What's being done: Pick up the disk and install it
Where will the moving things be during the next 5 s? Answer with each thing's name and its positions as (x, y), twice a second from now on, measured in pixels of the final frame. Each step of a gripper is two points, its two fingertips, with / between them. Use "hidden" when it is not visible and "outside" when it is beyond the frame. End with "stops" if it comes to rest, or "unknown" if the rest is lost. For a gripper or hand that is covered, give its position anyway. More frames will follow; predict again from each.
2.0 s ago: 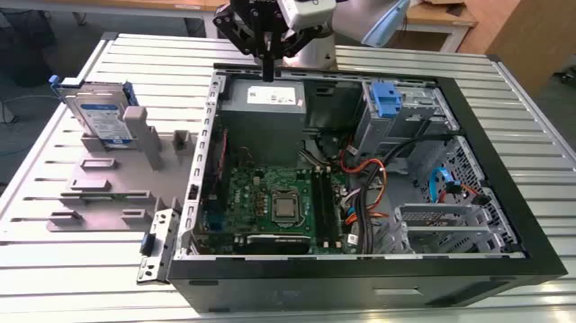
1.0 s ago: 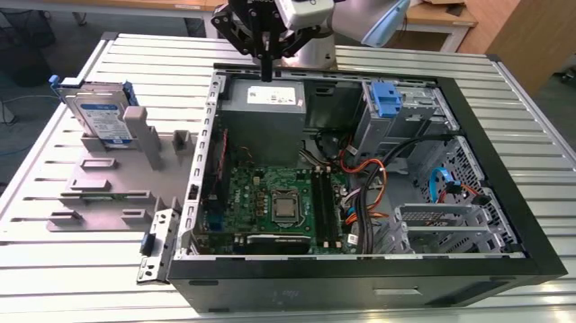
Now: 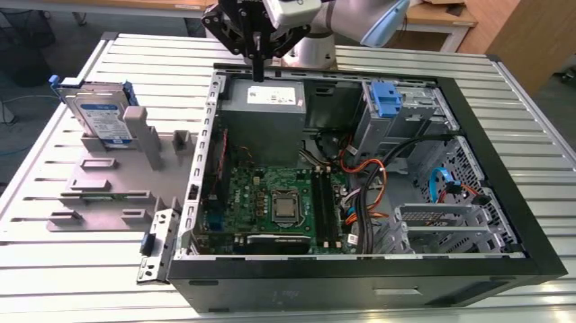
black robot gripper: (256, 81)/(261, 81) (250, 81)/(255, 81) (241, 81)/(246, 81) (233, 81)/(238, 81) (226, 81)/(230, 81) (217, 81)/(221, 81) (208, 80)/(212, 80) (199, 80)/(203, 80) (190, 80)/(194, 80) (180, 80)/(185, 80) (171, 80)/(176, 80)

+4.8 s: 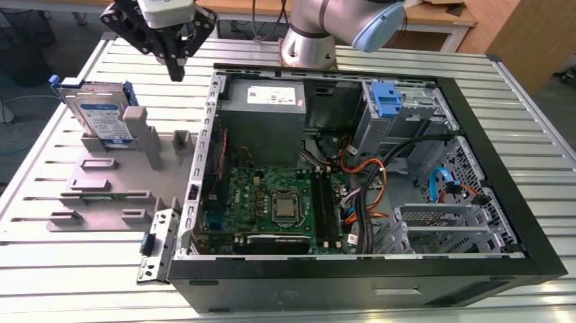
black robot gripper: (175, 80)/(180, 80) (165, 80)/(170, 80) (157, 80)/(161, 80) (150, 80)/(155, 80) (144, 80)/(149, 80) (137, 80)/(142, 80) (131, 80)/(135, 80) (121, 80)/(126, 80) (111, 80)/(116, 80) (101, 81)/(107, 81) (92, 81)/(97, 81)

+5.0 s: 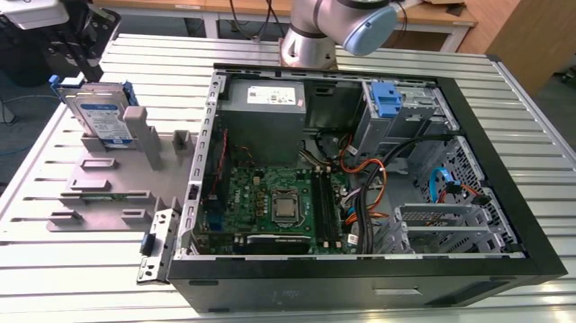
black robot gripper: (92, 81)/(97, 81) (88, 80)/(93, 80) (84, 79)/(89, 79) (82, 78)/(87, 78) (82, 76)/(86, 76) (81, 75)/(86, 75) (81, 74)/(86, 74) (81, 75)/(86, 75) stops

